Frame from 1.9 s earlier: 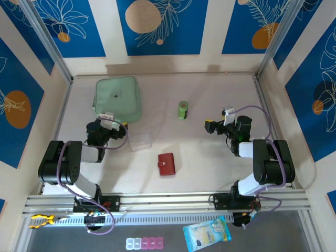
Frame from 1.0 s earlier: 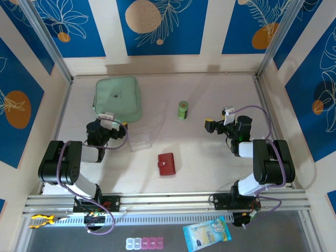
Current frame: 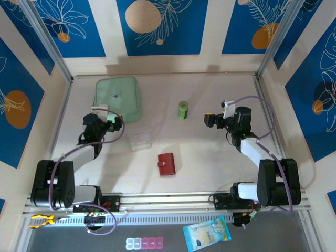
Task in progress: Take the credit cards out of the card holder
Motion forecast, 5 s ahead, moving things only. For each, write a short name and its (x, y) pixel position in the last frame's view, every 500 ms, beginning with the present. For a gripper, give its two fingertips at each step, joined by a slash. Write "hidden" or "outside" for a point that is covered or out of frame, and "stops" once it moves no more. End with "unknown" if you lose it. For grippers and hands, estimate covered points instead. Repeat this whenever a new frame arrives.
clear plastic tray: (140, 139) (140, 139) (140, 139) (140, 139) (141, 138) (142, 137) (143, 137) (143, 137) (145, 136) (152, 133) (164, 128)
robot's left gripper: (100, 114)/(119, 115) (100, 123)/(116, 120) (116, 136)/(125, 133) (124, 140)/(129, 139) (128, 141)/(130, 140) (129, 140)/(132, 139) (132, 137)/(134, 137) (131, 138)/(134, 137) (132, 139)/(133, 139) (143, 132)/(143, 132) (154, 128)/(155, 128)
robot's right gripper: (207, 114)/(223, 111) (197, 120)/(213, 119) (196, 126)/(211, 127) (196, 126)/(211, 128) (196, 126)/(211, 128) (196, 128)/(211, 129) (197, 128)/(212, 130) stops

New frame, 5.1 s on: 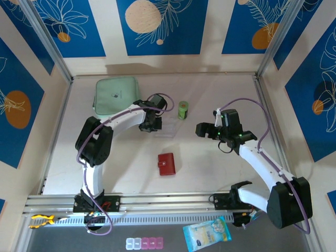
red card holder: (166, 164) (166, 164) (166, 164) (166, 164) (166, 164) (165, 165) (163, 166) (161, 168) (162, 172) (166, 173) (166, 173)
robot's left gripper: (153, 129)/(153, 129) (151, 128)/(153, 128) (150, 131)/(152, 131) (149, 130)/(152, 130) (139, 123)/(144, 123) (114, 123)/(121, 123) (114, 128)/(120, 128) (111, 127)/(118, 127) (111, 127)/(118, 127) (110, 129)/(119, 128) (112, 131)/(121, 130)
robot's right gripper: (199, 129)/(214, 130) (199, 131)/(214, 133) (196, 131)/(211, 132) (191, 132)/(207, 133) (177, 149)/(192, 148) (164, 158)/(182, 156) (152, 156)/(169, 154) (136, 166)/(153, 161) (136, 183)/(153, 175) (149, 177)/(168, 172) (157, 171)/(176, 167)

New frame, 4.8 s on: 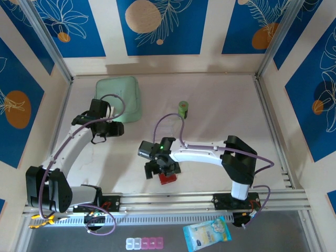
red card holder: (166, 173) (166, 173) (166, 173) (167, 170) (167, 162) (167, 156) stops
robot's left gripper: (111, 132)/(120, 131) (114, 134)/(123, 132) (113, 131)/(122, 130) (113, 132)/(122, 130) (126, 140)/(134, 137) (136, 145)/(143, 142) (152, 146)/(152, 146) (157, 146)/(157, 146) (159, 152)/(159, 152) (162, 155)/(162, 155) (161, 156)/(161, 156)
robot's right gripper: (153, 175)/(173, 171) (159, 172)/(177, 167) (159, 174)/(176, 170) (161, 172)/(175, 168) (164, 158)/(178, 157) (159, 157)/(176, 156) (167, 152)/(181, 153) (165, 153)/(174, 153) (166, 155)/(172, 155) (169, 155)/(171, 155) (170, 155)/(171, 155)

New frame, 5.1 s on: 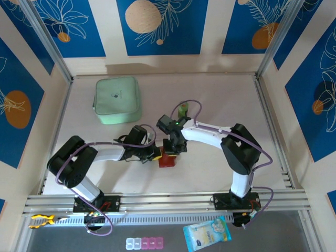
red card holder: (166, 156) (167, 156) (167, 156) (165, 156) (166, 156) (165, 156) (160, 158) (158, 160) (159, 160) (160, 160) (162, 160)
robot's left gripper: (161, 156)/(161, 156) (160, 156)/(160, 156) (159, 152)/(160, 152) (158, 151)/(159, 151) (154, 146)/(154, 146) (143, 144)/(144, 144) (144, 147)/(145, 146) (146, 151)/(147, 151) (147, 156)/(147, 156) (146, 161)/(146, 161) (146, 161)/(146, 161)
robot's right gripper: (172, 154)/(173, 154) (181, 153)/(184, 153) (176, 152)/(179, 153) (175, 155)/(177, 156) (177, 155)/(178, 155) (173, 151)/(174, 151) (167, 151)/(168, 151) (166, 151)/(167, 151) (174, 154)/(175, 154) (179, 156)/(180, 156) (180, 159)/(184, 158)

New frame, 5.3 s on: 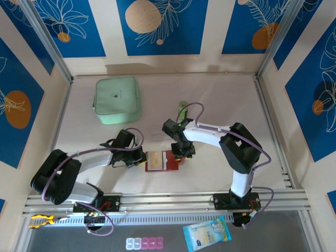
robot's right gripper: (181, 158)/(186, 158) (179, 153)/(186, 152) (166, 155)/(177, 153) (171, 159)/(187, 157) (171, 160)/(188, 158) (171, 161)/(188, 159) (171, 161)/(187, 160) (171, 161)/(186, 160) (162, 157)/(173, 157) (159, 159)/(165, 159) (159, 161)/(164, 161)

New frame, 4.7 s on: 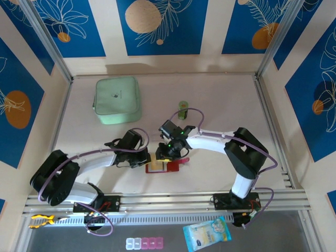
robot's right gripper: (159, 159)/(164, 160) (160, 161)/(163, 162) (159, 162)/(162, 162) (161, 161)/(165, 162) (164, 162)/(168, 162) (164, 159)/(168, 160) (171, 161)/(176, 161) (169, 158)/(175, 159) (168, 159)/(172, 160) (167, 160)/(169, 161) (167, 160)/(168, 161)

